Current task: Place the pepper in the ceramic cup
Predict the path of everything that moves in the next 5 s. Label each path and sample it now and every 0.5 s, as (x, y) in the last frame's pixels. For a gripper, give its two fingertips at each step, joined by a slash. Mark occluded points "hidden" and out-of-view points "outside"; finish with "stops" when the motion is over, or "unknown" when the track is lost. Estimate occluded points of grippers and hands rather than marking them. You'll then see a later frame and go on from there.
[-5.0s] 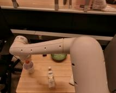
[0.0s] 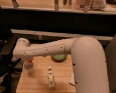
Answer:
red pepper: (30, 60) (30, 60) (30, 60) (31, 60) (31, 60) (31, 59) (31, 59) (32, 59) (32, 59) (29, 62) (27, 65)
robot's right gripper: (31, 61)/(30, 61) (31, 61)/(30, 61) (31, 61)/(30, 61) (32, 61)/(31, 61) (32, 61)/(31, 61) (32, 60)/(31, 61) (32, 60)/(31, 61) (32, 60)/(31, 61) (32, 60)/(31, 61) (30, 63)/(29, 64) (30, 65)/(25, 68)

